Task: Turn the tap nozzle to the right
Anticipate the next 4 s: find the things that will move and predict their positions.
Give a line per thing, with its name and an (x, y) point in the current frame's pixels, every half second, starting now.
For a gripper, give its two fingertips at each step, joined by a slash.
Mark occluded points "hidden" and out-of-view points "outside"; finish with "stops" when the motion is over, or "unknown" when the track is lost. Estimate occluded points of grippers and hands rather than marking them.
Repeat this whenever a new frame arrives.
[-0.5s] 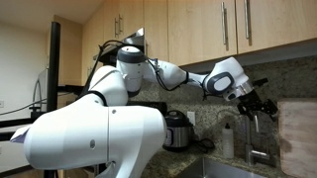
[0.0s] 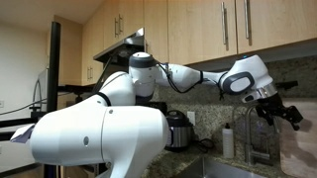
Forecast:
gripper: (273, 125)/(297, 130) (279, 125)/(303, 132) (282, 125)/(306, 133) (283, 125)/(306, 133) (284, 119)/(309, 123) (284, 123)/(311, 127) (278, 130)/(307, 135) (267, 137)/(297, 143) (258, 137)/(289, 146)

